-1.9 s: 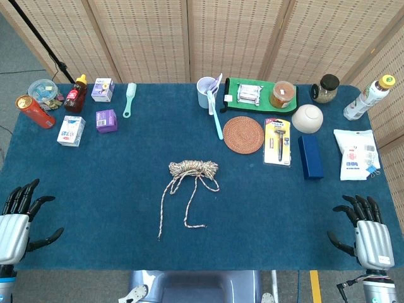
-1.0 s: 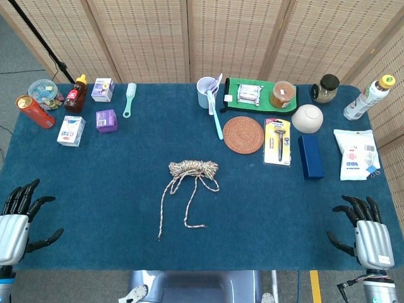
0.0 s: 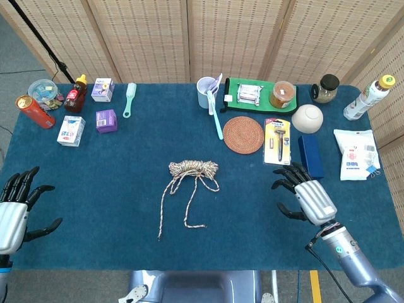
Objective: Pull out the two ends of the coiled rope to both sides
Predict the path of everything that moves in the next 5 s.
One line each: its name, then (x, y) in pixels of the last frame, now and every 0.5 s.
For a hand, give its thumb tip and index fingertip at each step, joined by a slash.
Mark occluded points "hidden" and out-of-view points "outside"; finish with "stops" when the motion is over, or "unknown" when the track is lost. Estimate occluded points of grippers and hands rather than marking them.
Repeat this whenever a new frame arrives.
left robot hand: (62, 218)/(54, 187) (64, 216)/(57, 185) (62, 214)/(54, 183) (60, 215)/(52, 183) (59, 215)/(51, 184) (59, 215)/(51, 184) (56, 215)/(47, 184) (54, 216)/(44, 185) stops
right robot hand: (278, 203)/(272, 188) (249, 206)/(241, 194) (229, 210)/(220, 198) (214, 218)/(205, 209) (204, 222)/(195, 215) (199, 220)/(189, 215) (194, 221)/(184, 215) (189, 222)/(180, 215) (189, 222)/(181, 215) (189, 222)/(184, 217) (190, 222)/(186, 219)

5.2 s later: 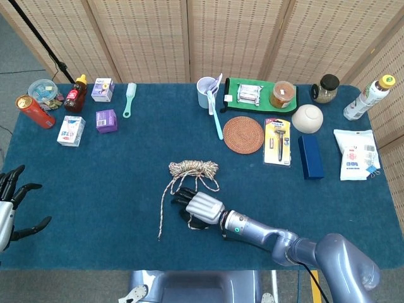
left robot hand: (51, 217)/(42, 186) (52, 217)/(42, 186) (57, 217)/(50, 185) (94, 212)/(94, 190) (131, 212)/(134, 201) (145, 213)/(147, 210) (155, 215)/(160, 210) (160, 215)/(164, 211) stops
right robot hand: (191, 222)/(187, 220) (191, 222)/(188, 220) (192, 220)/(189, 217) (206, 213)/(203, 209) (218, 211)/(217, 207) (222, 211)/(220, 208) (226, 210)/(224, 207) (229, 210)/(227, 206) (229, 209)/(228, 205) stops

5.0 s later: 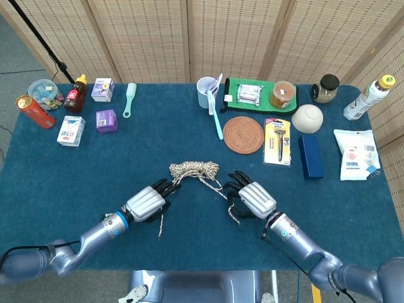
coiled beige braided rope: (195, 179) (196, 179) (196, 179) (196, 179) (196, 179) (196, 178) (191, 182) (182, 173) stops
left robot hand: (161, 213)/(163, 211) (162, 211)/(167, 209) (162, 211)/(165, 210) (161, 211)/(162, 210) (159, 209)/(160, 208) (146, 199)/(148, 198) (118, 182)/(120, 179) (90, 169)/(91, 166) (65, 160)/(65, 157) (39, 155)/(39, 152) (47, 157)/(46, 154)
right robot hand: (232, 208)/(230, 205) (232, 208)/(231, 205) (233, 208)/(232, 205) (233, 208)/(232, 205) (233, 208)/(232, 205) (239, 200)/(238, 197) (258, 186)/(258, 183) (281, 177)/(281, 174) (304, 170)/(304, 166) (323, 167)/(323, 164) (316, 170)/(317, 166)

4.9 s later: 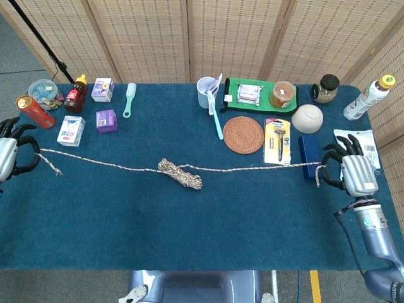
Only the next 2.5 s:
coiled beige braided rope: (181, 172) (185, 170) (187, 171) (189, 175) stops
left robot hand: (39, 155)/(38, 152) (80, 163)/(80, 160) (114, 172)/(115, 169) (130, 189)/(142, 153) (93, 187)/(96, 148) (50, 208)/(49, 175)
right robot hand: (323, 168)/(324, 164) (290, 177)/(290, 174) (269, 186)/(269, 182) (267, 198)/(261, 161) (294, 190)/(295, 151) (321, 206)/(326, 169)

